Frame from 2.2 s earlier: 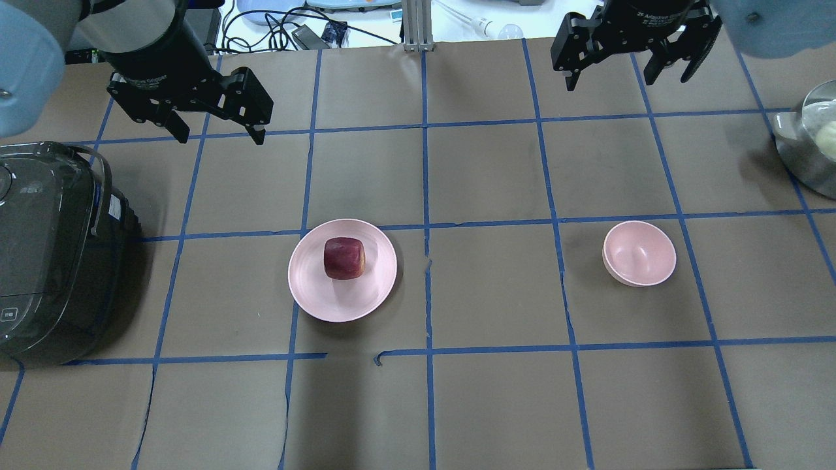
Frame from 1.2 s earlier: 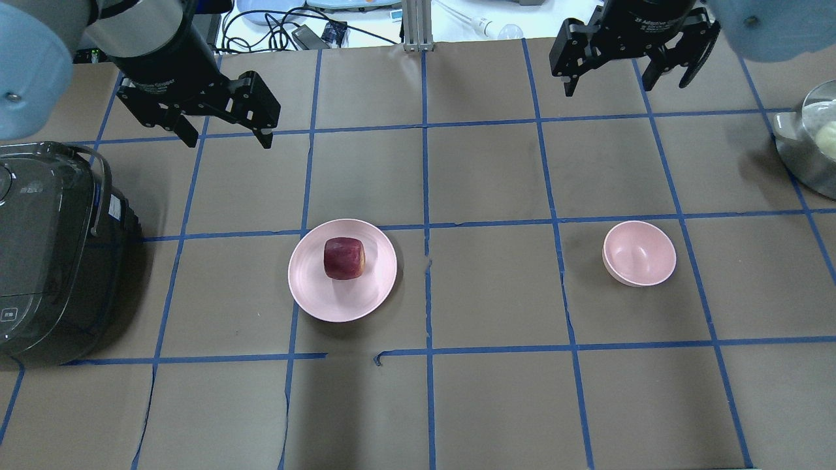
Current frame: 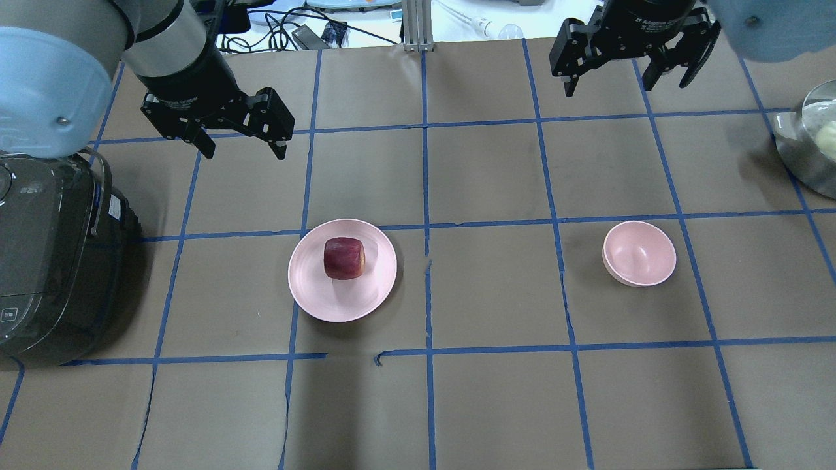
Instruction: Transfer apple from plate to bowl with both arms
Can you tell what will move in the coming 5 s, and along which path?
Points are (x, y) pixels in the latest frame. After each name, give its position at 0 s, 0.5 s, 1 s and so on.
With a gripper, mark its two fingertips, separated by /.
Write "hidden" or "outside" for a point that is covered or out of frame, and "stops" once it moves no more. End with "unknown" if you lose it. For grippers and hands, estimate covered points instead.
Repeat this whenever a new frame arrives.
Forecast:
small pink bowl: (639, 253) (639, 253) (639, 253) (639, 253) (639, 253) (639, 253) (638, 254) (637, 254) (636, 255) (623, 239) (555, 236)
robot's left gripper: (215, 152)/(281, 152) (212, 143)/(278, 144) (213, 143)/(279, 144) (217, 147)/(282, 147) (261, 185)/(319, 185) (298, 234)/(348, 236) (310, 249)/(357, 250) (322, 257)/(368, 257) (327, 256)/(371, 256) (332, 252)/(368, 253) (333, 242)/(367, 243)
robot's right gripper: (574, 87)/(644, 85) (574, 87)/(644, 85) (574, 87)/(644, 85) (575, 87)/(645, 85) (578, 91)/(648, 89) (634, 128)/(698, 127) (662, 191)/(716, 192) (641, 241)/(686, 242) (659, 252)/(669, 252) (660, 240)/(663, 240) (587, 223)/(589, 223)

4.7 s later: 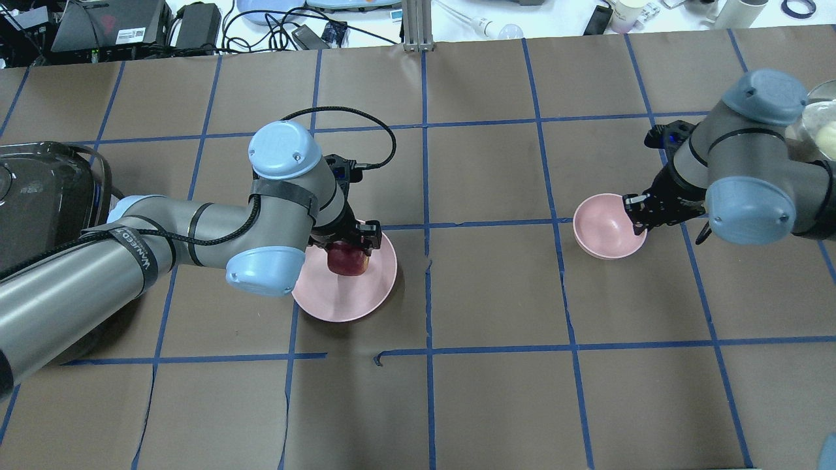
dark red apple: (347, 255) (344, 245) (364, 246) (401, 246) (443, 246) (477, 247) (496, 251) (498, 255) (501, 257) stops
small pink bowl: (609, 226) (519, 242) (502, 256) (500, 259) stops
robot's left gripper: (334, 249)/(368, 250) (330, 238)/(365, 239) (343, 239)/(379, 237) (389, 248)/(426, 241) (449, 238)/(484, 220) (473, 241)/(507, 224) (474, 252)/(508, 237) (470, 243)/(514, 222) (427, 213)/(479, 194) (284, 163)/(347, 158) (184, 126)/(252, 119)
robot's right gripper: (641, 227)/(644, 228) (552, 233)/(554, 233) (526, 247)/(538, 247) (547, 178)/(597, 180) (600, 129)/(667, 130) (611, 117)/(683, 117) (606, 117)/(678, 118) (599, 118)/(670, 120) stops

